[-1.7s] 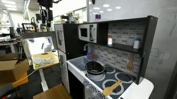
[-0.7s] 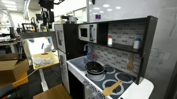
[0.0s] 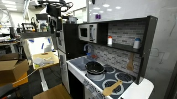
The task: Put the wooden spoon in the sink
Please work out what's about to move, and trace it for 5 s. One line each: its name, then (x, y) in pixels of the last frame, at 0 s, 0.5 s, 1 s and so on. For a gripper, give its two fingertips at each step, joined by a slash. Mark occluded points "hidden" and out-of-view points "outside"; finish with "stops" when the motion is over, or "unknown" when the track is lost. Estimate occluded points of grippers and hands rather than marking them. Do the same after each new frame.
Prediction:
gripper: (58, 36)/(53, 34) (65, 45)/(59, 42) (67, 50)/(62, 45) (68, 51)/(62, 46) (77, 59)/(70, 53) (89, 68)/(81, 60) (100, 75)/(90, 67) (100, 74)/(90, 66) (100, 79)/(91, 69) (116, 87)/(102, 76) (121, 84)/(106, 75)

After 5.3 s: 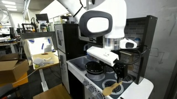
wooden spoon: (112, 88) (112, 88) (112, 88) (112, 88) (112, 88) (112, 88) (112, 88) (112, 88) (111, 87) (111, 87) (110, 84)
gripper: (119, 82)/(105, 73) (116, 88)/(103, 78) (117, 87)/(104, 78) (119, 89)/(105, 80) (119, 89)/(105, 80) (119, 89)/(105, 79) (119, 89)/(106, 80) (119, 89)/(107, 81) (115, 87)/(110, 84) (115, 87)/(112, 85) (114, 84)/(111, 82)

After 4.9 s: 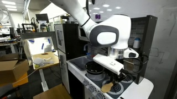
wooden spoon: (110, 85) (105, 80) (96, 78) (87, 72) (85, 62) (84, 54) (84, 50) (86, 50) (86, 50) (83, 49) (79, 48)
gripper: (115, 85)/(112, 83) (110, 80)/(107, 78) (101, 78)/(98, 77) (92, 73)/(90, 71) (90, 62)/(88, 61) (88, 54)/(86, 53) (88, 49)/(86, 49) (89, 50)/(87, 50) (89, 50)/(87, 50) (88, 49)/(86, 49) (82, 48)/(81, 47)

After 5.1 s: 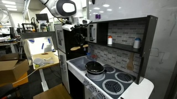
wooden spoon: (79, 48) (76, 48) (71, 51) (69, 54) (73, 54) (78, 55) (81, 57) (82, 60) (80, 62) (79, 63) (79, 64)
gripper: (82, 48)/(81, 47) (79, 48)/(78, 47) (73, 52)/(73, 51) (69, 55)/(70, 53) (73, 55)/(74, 54) (79, 56)/(80, 54) (82, 58)/(83, 56) (83, 61)/(84, 59) (82, 63)/(83, 62) stops

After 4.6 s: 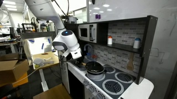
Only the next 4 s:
wooden spoon: (79, 63) (80, 65) (80, 67) (80, 67) stops
gripper: (82, 65)/(83, 63) (82, 65)/(83, 63) (82, 66)/(84, 62) (82, 66)/(86, 59) (85, 61)/(88, 53) (80, 61)/(81, 54) (74, 68)/(74, 61) (74, 66)/(72, 61) (71, 63)/(66, 60)

